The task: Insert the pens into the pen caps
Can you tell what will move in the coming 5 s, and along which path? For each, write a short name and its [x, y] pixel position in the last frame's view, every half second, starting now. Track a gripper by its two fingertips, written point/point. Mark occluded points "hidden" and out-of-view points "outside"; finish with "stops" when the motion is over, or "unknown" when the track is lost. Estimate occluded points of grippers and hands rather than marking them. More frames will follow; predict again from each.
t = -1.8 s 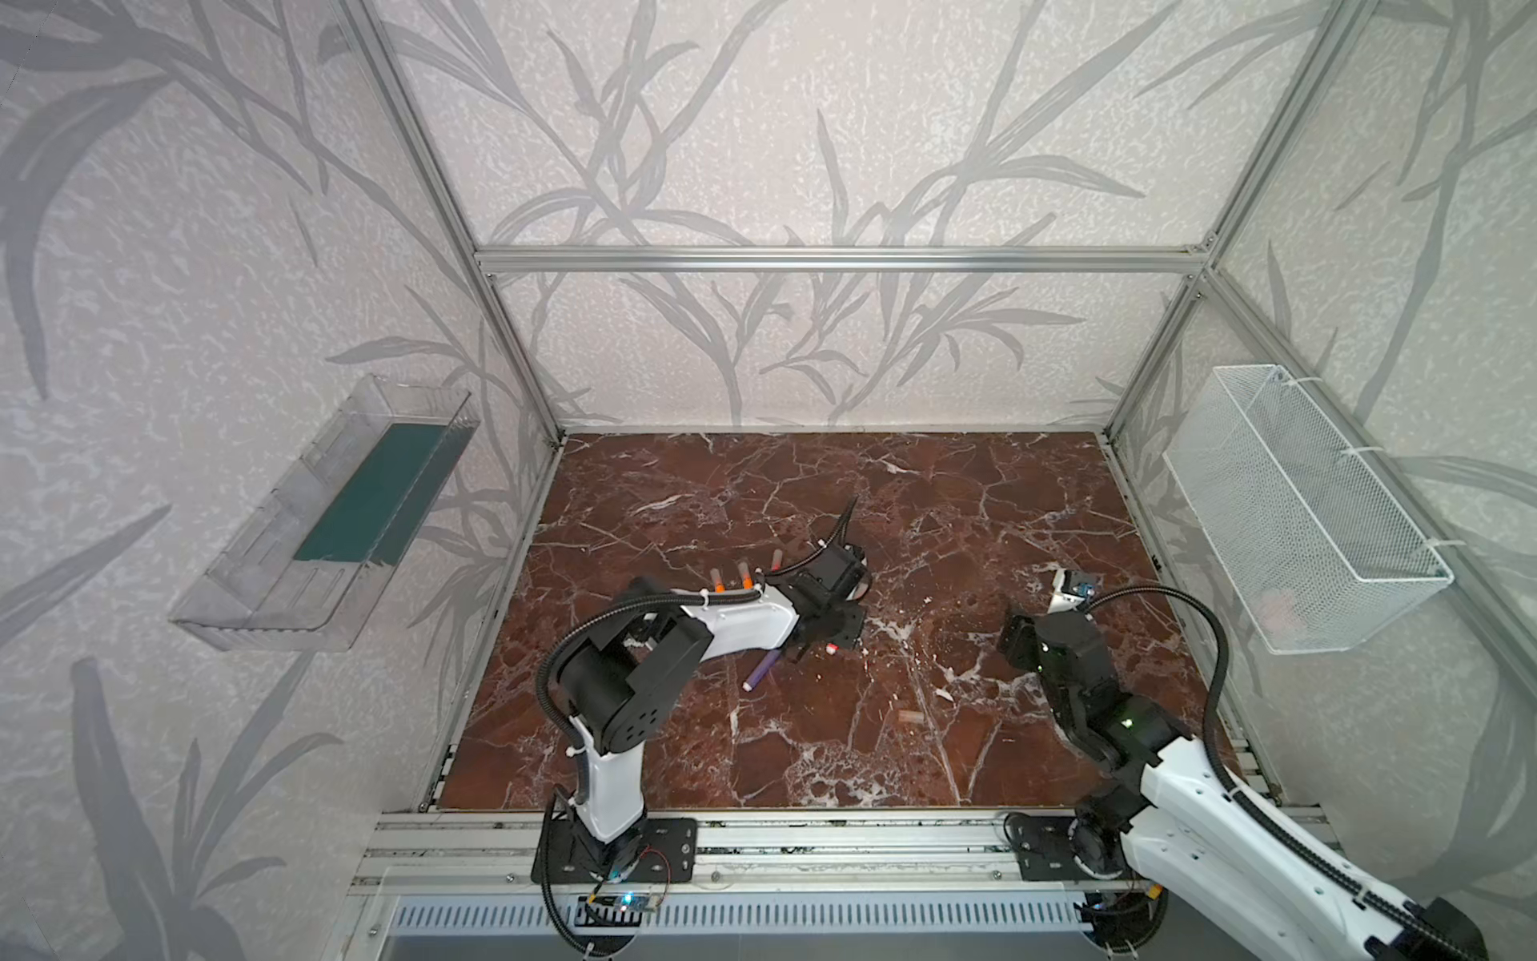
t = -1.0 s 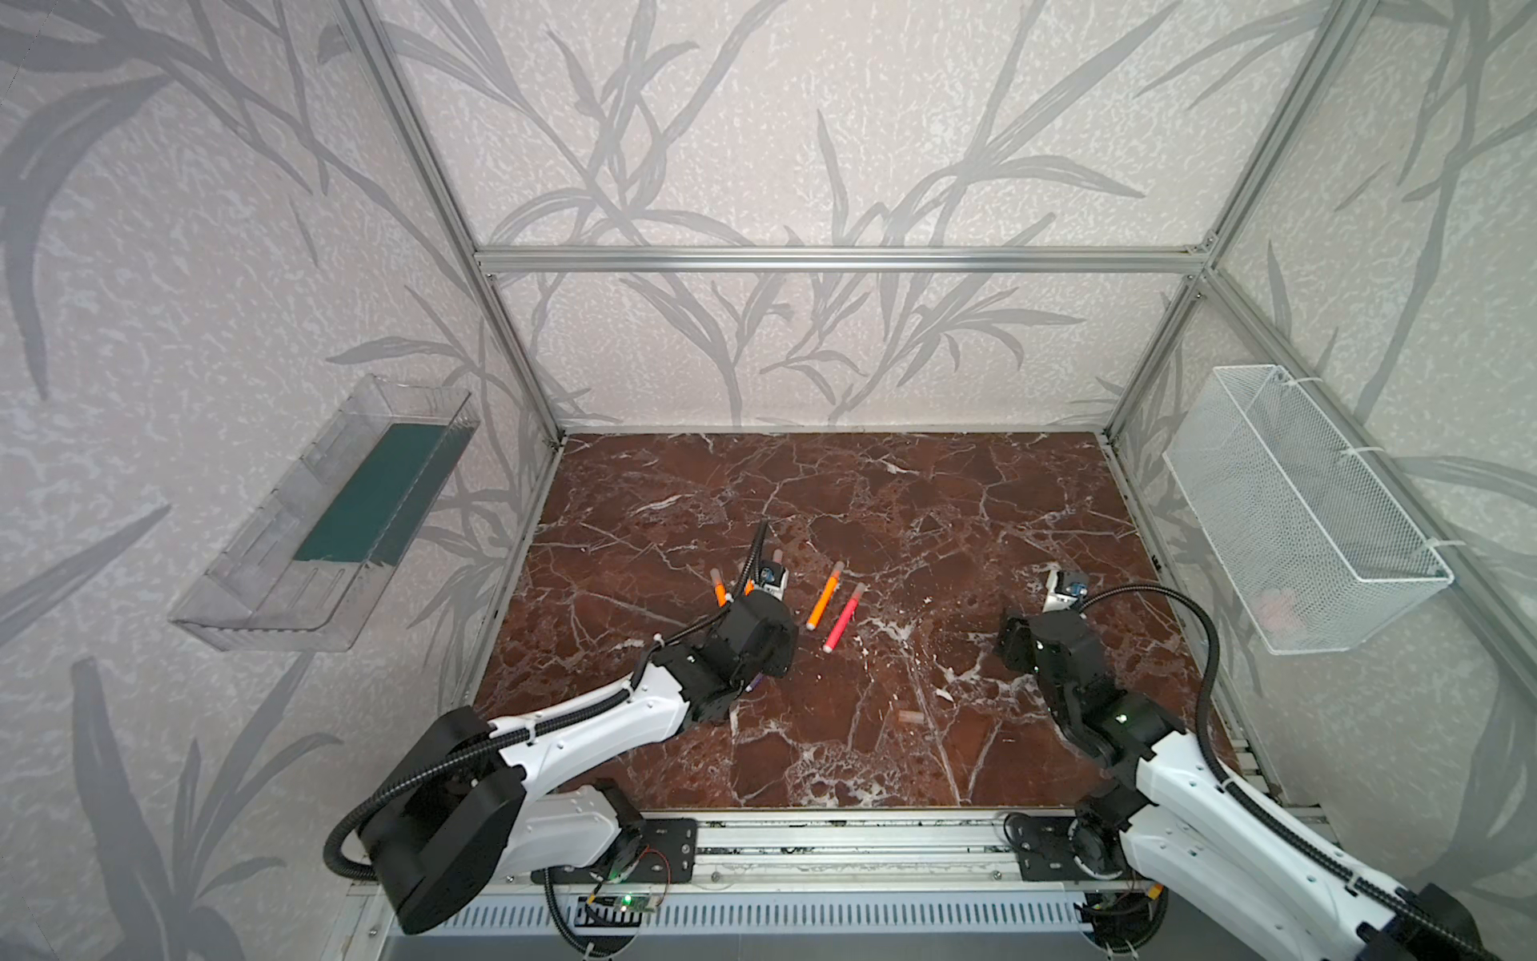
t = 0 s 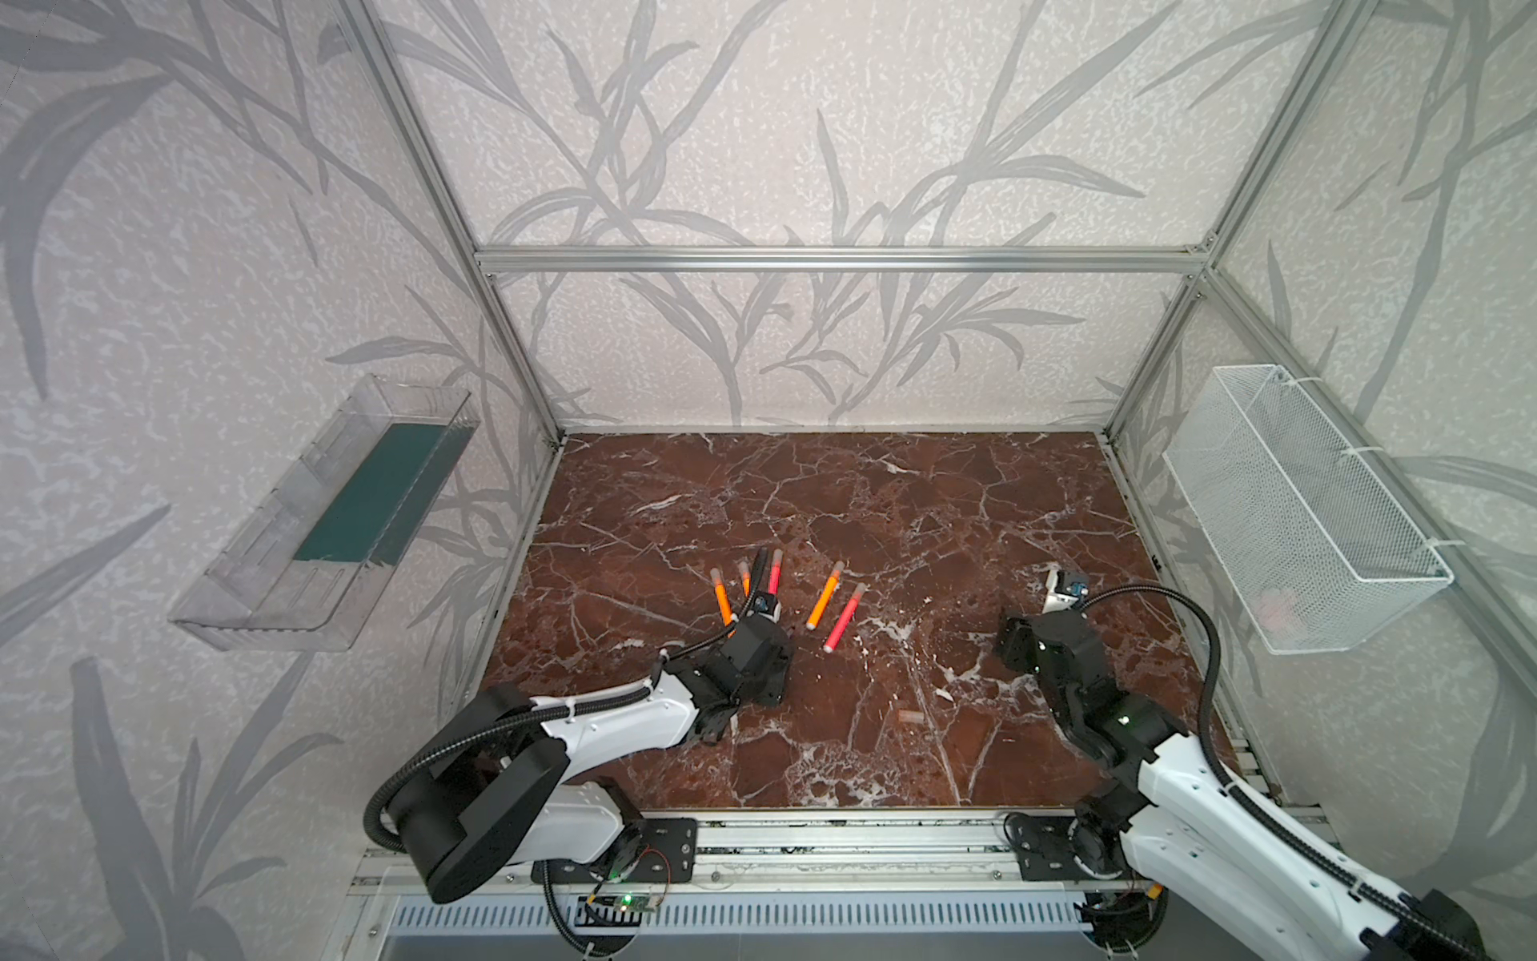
purple pen: hidden hidden hidden [792, 658] [821, 662] [826, 663] [828, 665] [829, 667] [801, 666] [787, 665] [785, 665]
robot's left gripper: [763, 656]/[793, 664] [776, 658]/[796, 663] [787, 664]/[794, 666] [801, 655]/[807, 657] [830, 664]/[835, 667] [837, 663]/[842, 667] [835, 663]/[847, 670] [842, 666]/[850, 671] [827, 654]/[833, 657] [802, 671]/[808, 674] [801, 668]/[806, 671]
robot's right gripper: [1002, 609]/[1048, 618] [1002, 609]/[1046, 618] [933, 641]/[967, 640] [864, 654]/[893, 649] [830, 645]/[851, 643] [821, 637]/[829, 637] [819, 635]/[824, 635] [816, 637]/[820, 637] [825, 639]/[842, 638] [894, 685]/[919, 683] [889, 747]/[917, 740]

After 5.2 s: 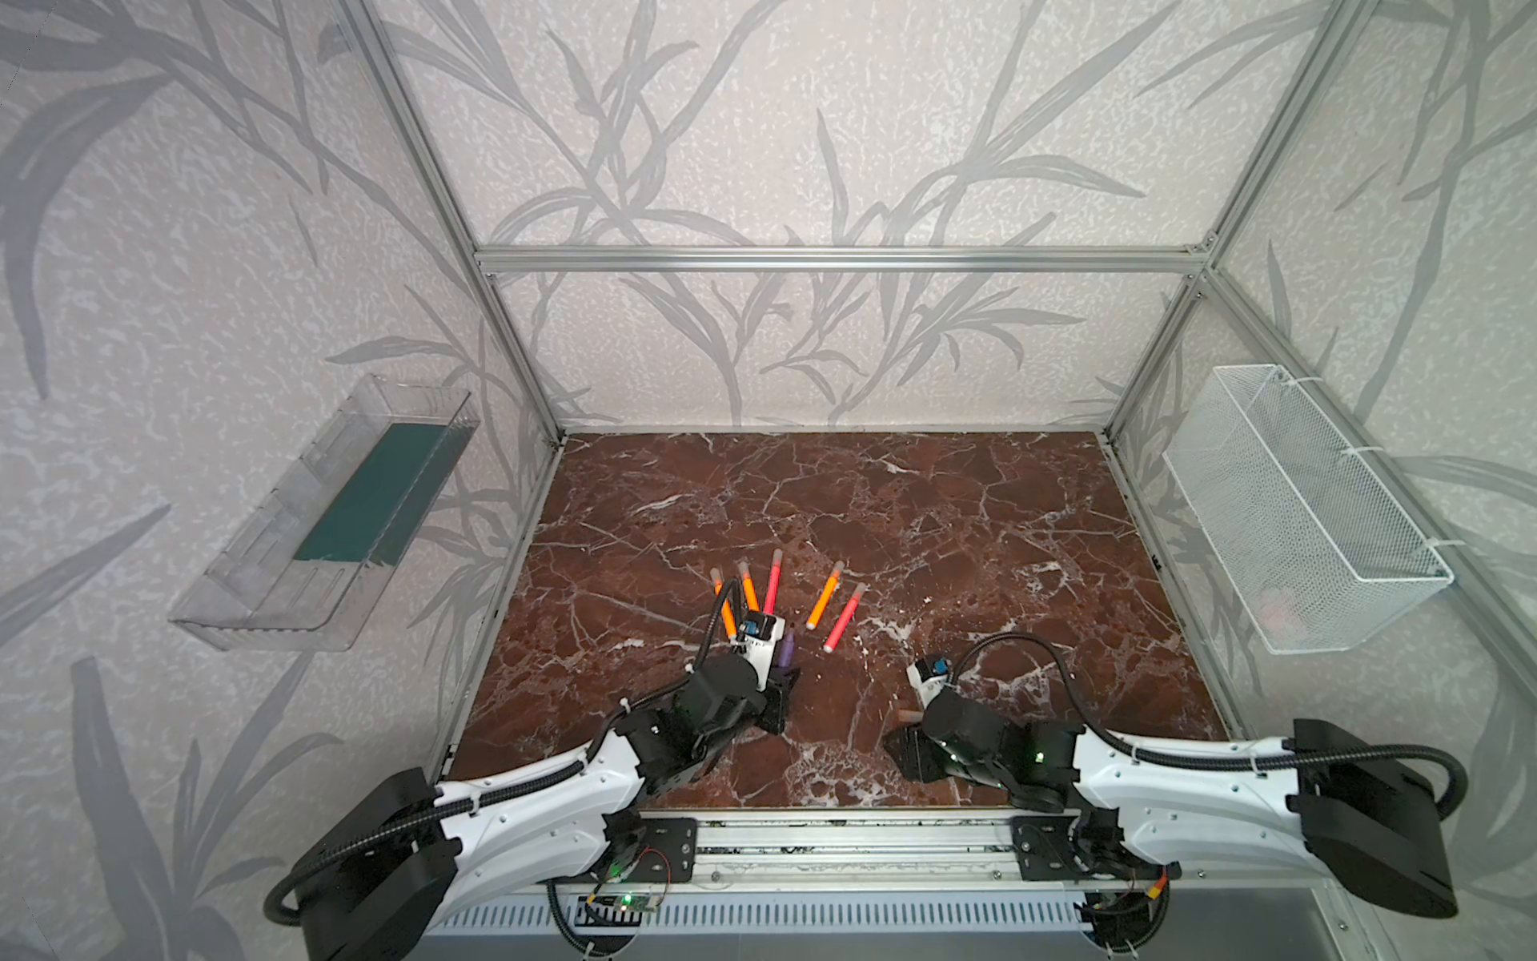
purple pen: [783, 665] [781, 665] [777, 666] [774, 668] [771, 670] [771, 670] [771, 670] [771, 670] [773, 671] [780, 673] [828, 696]
robot's left gripper: [800, 668]/[806, 671] [798, 668]/[803, 671] [795, 670]/[800, 673] [789, 671]/[795, 674] [788, 671]/[794, 674] [788, 671]/[794, 674] [788, 671]/[794, 674] [788, 672]/[795, 674] [789, 672]/[795, 675] [798, 676]/[804, 679] [851, 704]/[857, 708]
robot's right gripper: [884, 742]/[914, 735] [883, 721]/[916, 715] [878, 699]/[914, 693] [885, 684]/[924, 680] [870, 650]/[907, 648] [878, 660]/[910, 655] [890, 670]/[908, 666] [892, 667]/[907, 663] [891, 659]/[898, 658] [903, 663]/[909, 662] [896, 614]/[896, 614]

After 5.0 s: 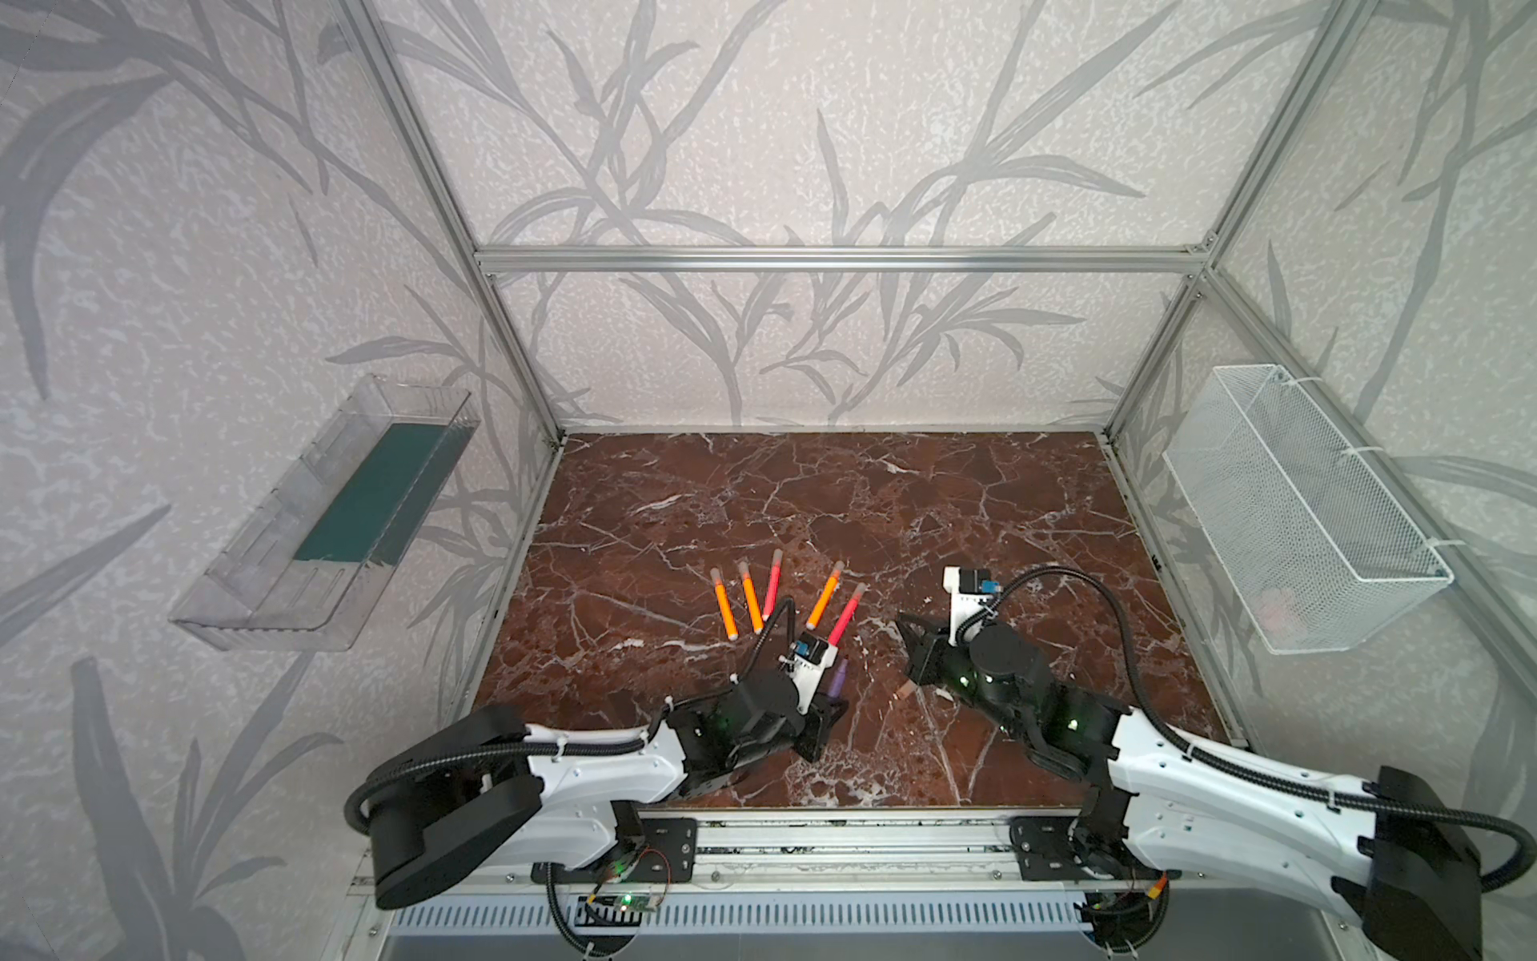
translucent pen cap: [905, 687] [905, 687] hidden hidden hidden [886, 625] [861, 599] [841, 605] [841, 617] [840, 626] [836, 640]
robot's left gripper: [849, 703]/[854, 707] [840, 679]/[846, 682] [831, 679]/[836, 682] [827, 677]/[832, 680] [826, 682]/[832, 685] [838, 692]/[844, 696] stops
robot's right gripper: [897, 615]/[897, 615] [903, 616]/[917, 616] [897, 676]/[916, 674] [896, 678]/[906, 676] [897, 674]/[903, 674] [887, 612]/[893, 612] [852, 595]/[857, 595] [836, 603]/[840, 603] [835, 618]/[840, 618] [837, 616]/[841, 616] [831, 634]/[835, 633]

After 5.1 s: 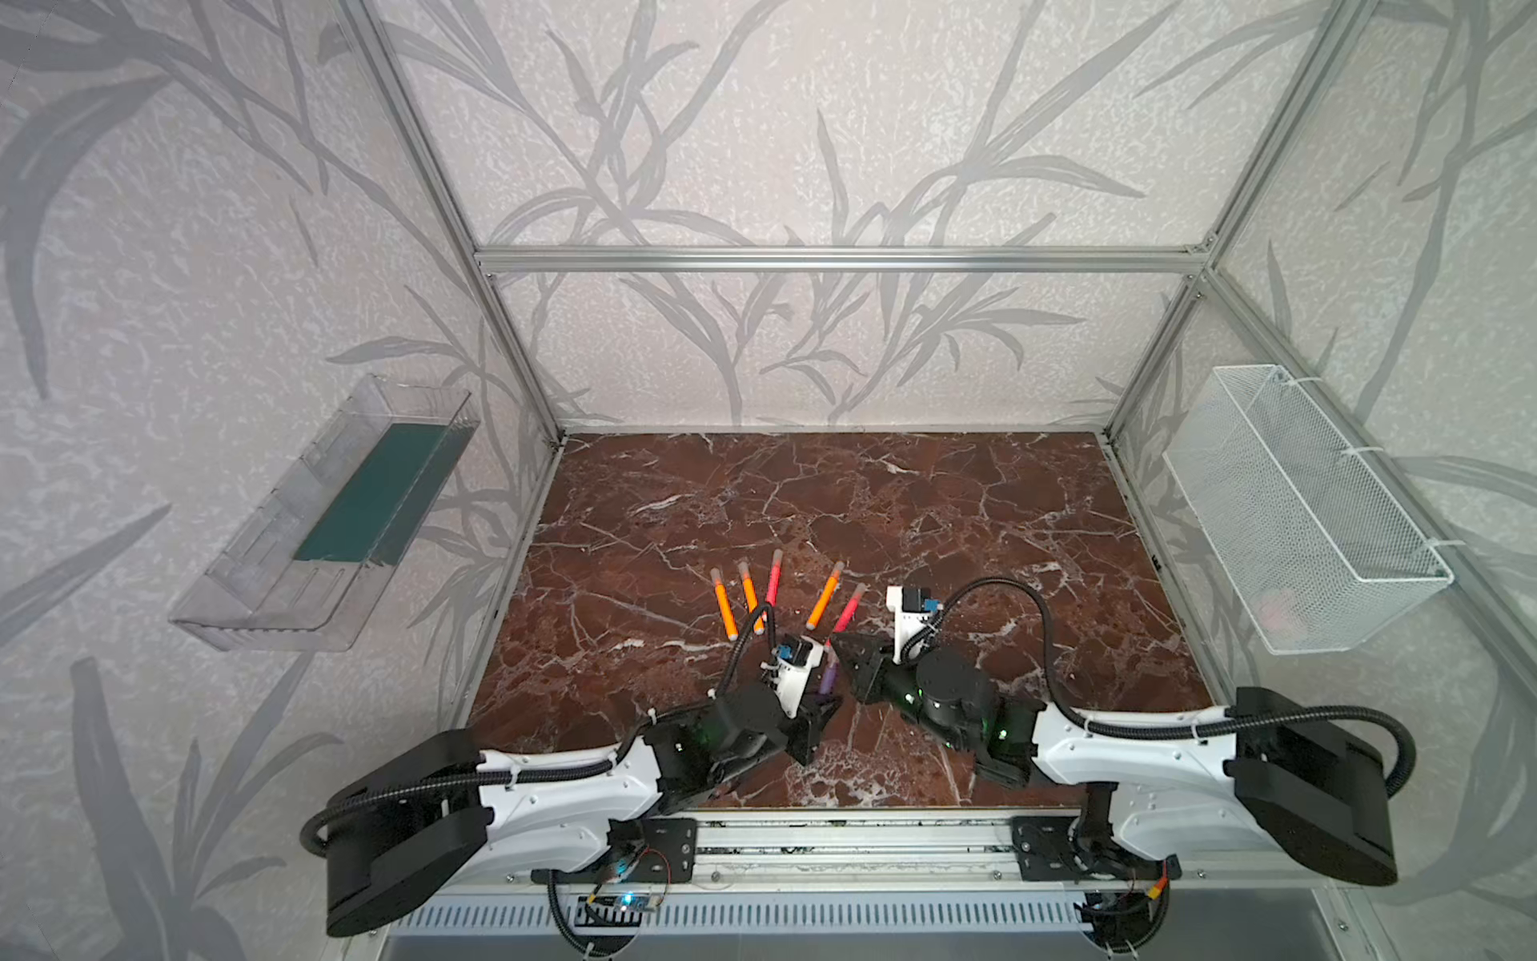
robot's right gripper: [831, 638]/[835, 638] [815, 646]/[819, 645] [811, 643]/[815, 642] [815, 648]/[819, 646] [828, 669]/[836, 665] [849, 634]/[869, 622] [828, 633]/[854, 624] [824, 635]/[845, 628] [824, 627]/[830, 625] [827, 628]/[832, 626] [822, 638]/[827, 637]

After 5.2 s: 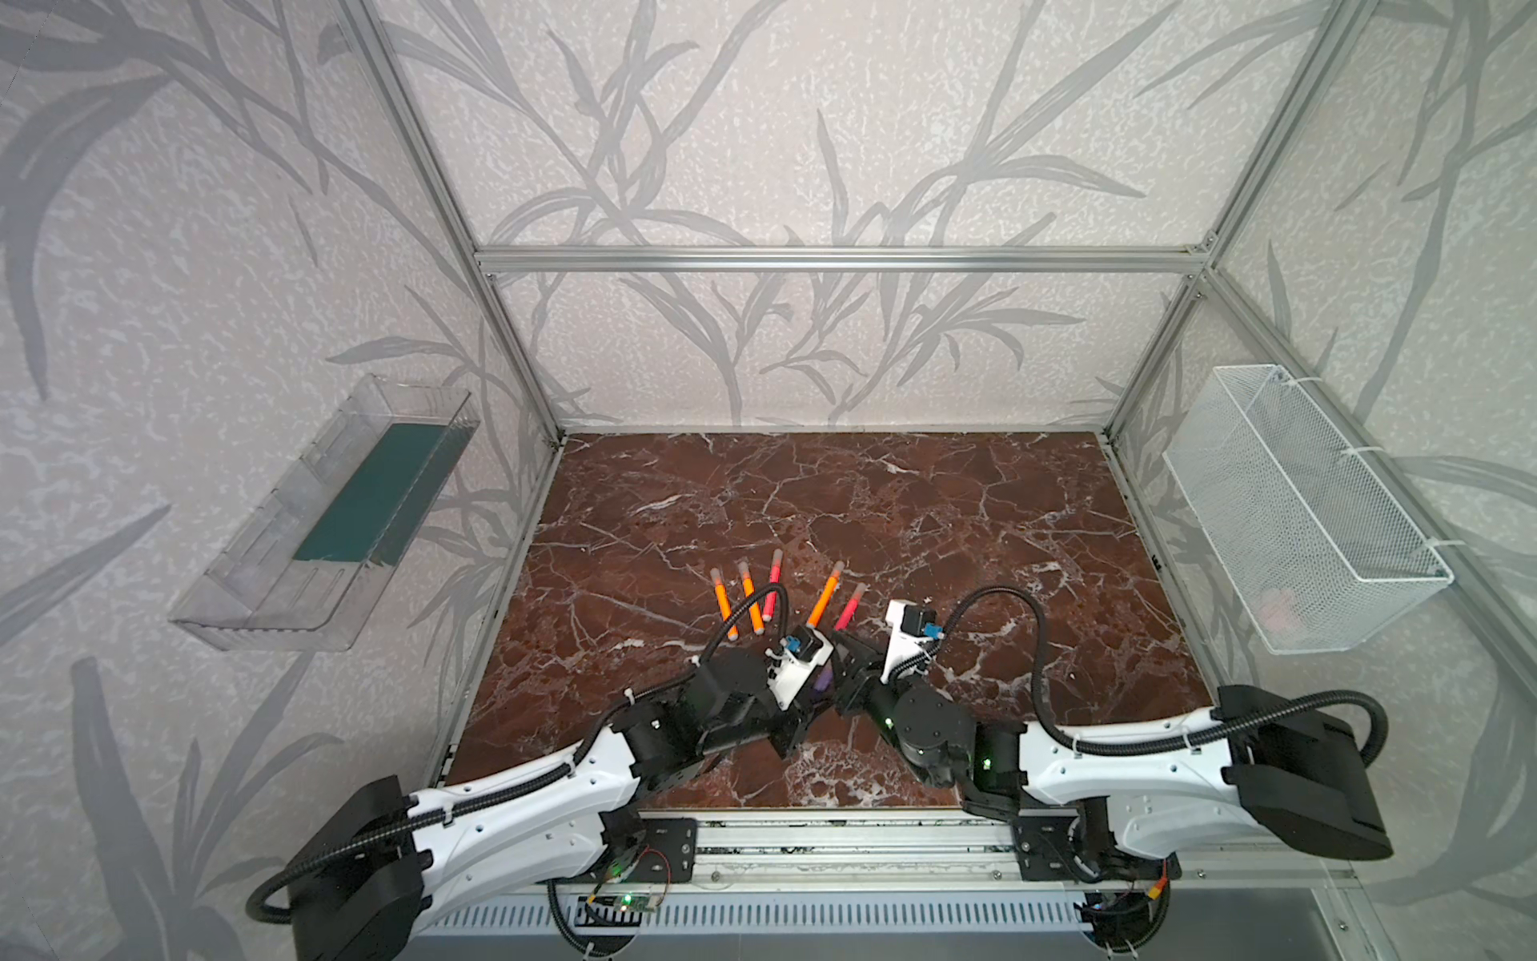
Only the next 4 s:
purple pen: [816, 687] [802, 656] [810, 665] [818, 674] stops
translucent pen cap: [836, 656] [809, 622] [814, 630] stops
robot's left gripper: [834, 685]/[839, 691] [818, 654]/[824, 657] [810, 675]/[816, 677] [822, 670]/[828, 671] [761, 626]/[813, 628] [586, 583]/[649, 560] [576, 574]/[634, 555] [603, 560]/[660, 551] [602, 557]/[660, 547]
robot's right gripper: [825, 639]/[831, 639] [879, 618]/[920, 616] [943, 593]/[1007, 594] [965, 573]/[1033, 572] [999, 530]/[1067, 537] [986, 564]/[1045, 557] stops

